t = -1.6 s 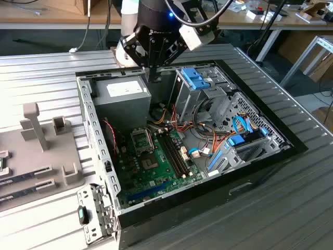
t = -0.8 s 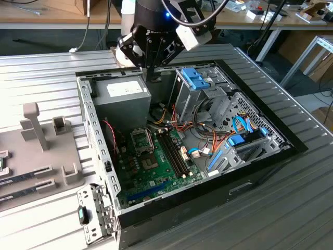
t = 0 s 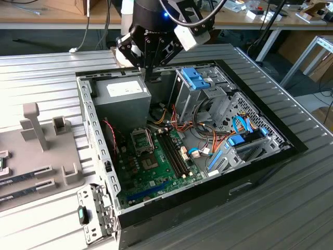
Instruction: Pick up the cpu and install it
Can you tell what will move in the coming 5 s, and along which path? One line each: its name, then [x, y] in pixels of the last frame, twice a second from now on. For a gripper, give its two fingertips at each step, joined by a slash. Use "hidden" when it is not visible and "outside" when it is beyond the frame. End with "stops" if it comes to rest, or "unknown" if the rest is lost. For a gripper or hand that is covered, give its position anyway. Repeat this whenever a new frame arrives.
gripper: [146, 79]/[146, 79] [145, 79]/[144, 79] [143, 79]/[143, 79] [142, 79]/[142, 79] [140, 80]/[140, 80] [137, 80]/[137, 80] [135, 80]/[135, 80] [134, 80]/[133, 80] [132, 81]/[132, 81] [131, 81]/[131, 81] [129, 81]/[129, 81]

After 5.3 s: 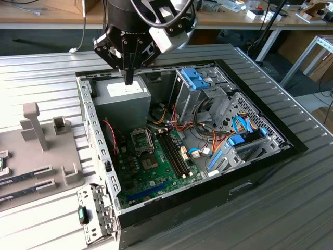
gripper: [128, 81]/[128, 81] [126, 81]/[126, 81] [124, 82]/[123, 82] [120, 82]/[120, 82] [117, 83]/[117, 83] [115, 83]/[115, 83] [113, 83]/[112, 83] [110, 83]/[110, 84] [108, 84]/[108, 84] [106, 84]/[106, 84] [104, 84]/[104, 84]

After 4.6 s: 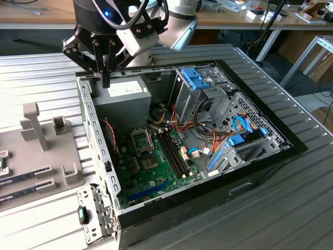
gripper: [106, 84]/[105, 84] [104, 84]/[103, 84] [102, 85]/[101, 85] [100, 85]/[100, 85] [98, 85]/[97, 85] [95, 86]/[94, 86] [92, 86]/[92, 86] [89, 86]/[89, 87] [86, 87]/[86, 87] [83, 87]/[83, 87] [81, 88]/[81, 88]

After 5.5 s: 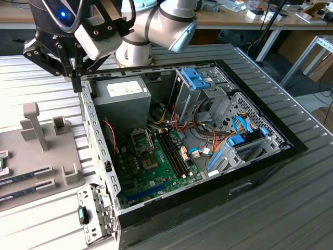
gripper: [78, 88]/[78, 88] [75, 89]/[74, 89] [72, 89]/[71, 89] [70, 89]/[69, 89] [67, 90]/[67, 90] [64, 90]/[64, 90] [62, 91]/[61, 91] [58, 91]/[58, 91] [54, 92]/[53, 92] [50, 92]/[50, 93] [47, 93]/[47, 93]

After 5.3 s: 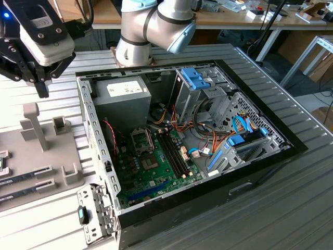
gripper: [45, 93]/[45, 93] [42, 94]/[42, 94] [40, 94]/[39, 94] [35, 95]/[35, 95] [34, 97]/[34, 97] [34, 99]/[33, 99] [34, 100]/[33, 100] [34, 102]/[33, 102] [34, 104]/[33, 104] [34, 106]/[33, 106] [34, 108]/[33, 108]

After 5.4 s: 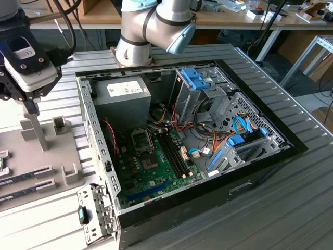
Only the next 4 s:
gripper: [34, 109]/[34, 109] [34, 111]/[34, 111] [35, 112]/[34, 112] [35, 114]/[35, 114] [35, 115]/[35, 115] [36, 117]/[35, 117] [36, 118]/[36, 118] [37, 120]/[36, 120] [37, 121]/[37, 121]

